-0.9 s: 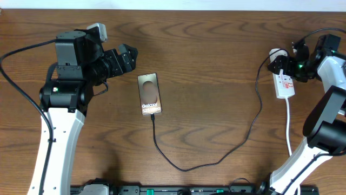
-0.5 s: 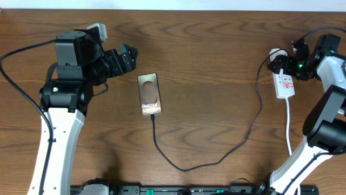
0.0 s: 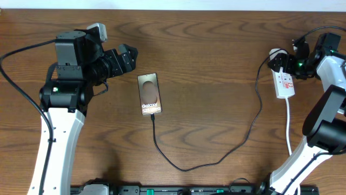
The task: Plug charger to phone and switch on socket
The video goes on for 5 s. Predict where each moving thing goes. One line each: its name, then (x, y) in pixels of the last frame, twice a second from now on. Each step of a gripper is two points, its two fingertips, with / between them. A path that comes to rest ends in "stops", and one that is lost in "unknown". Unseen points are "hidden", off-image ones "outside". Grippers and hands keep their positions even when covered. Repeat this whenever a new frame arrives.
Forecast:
robot's left gripper: (114, 57)/(137, 51) (114, 57)/(137, 51) (114, 57)/(137, 51) (114, 58)/(137, 51) (114, 58)/(137, 51) (114, 58)/(137, 51) (114, 58)/(137, 51) (114, 58)/(137, 51) (114, 58)/(137, 51) (99, 83)/(124, 77) (86, 97)/(112, 97)
robot's right gripper: (269, 64)/(287, 70) (269, 65)/(287, 71) (269, 64)/(287, 70) (268, 64)/(286, 70) (268, 65)/(286, 70) (267, 64)/(286, 71) (289, 76)/(310, 88) (303, 61)/(327, 76) stops

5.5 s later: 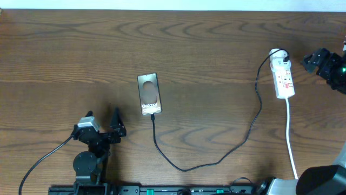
robot's right gripper: (304, 60)/(327, 75) (304, 60)/(327, 75) (304, 60)/(327, 75) (304, 60)/(327, 75) (301, 47)/(327, 58) (253, 84)/(283, 79) (250, 112)/(279, 111) (252, 111)/(283, 110) stops

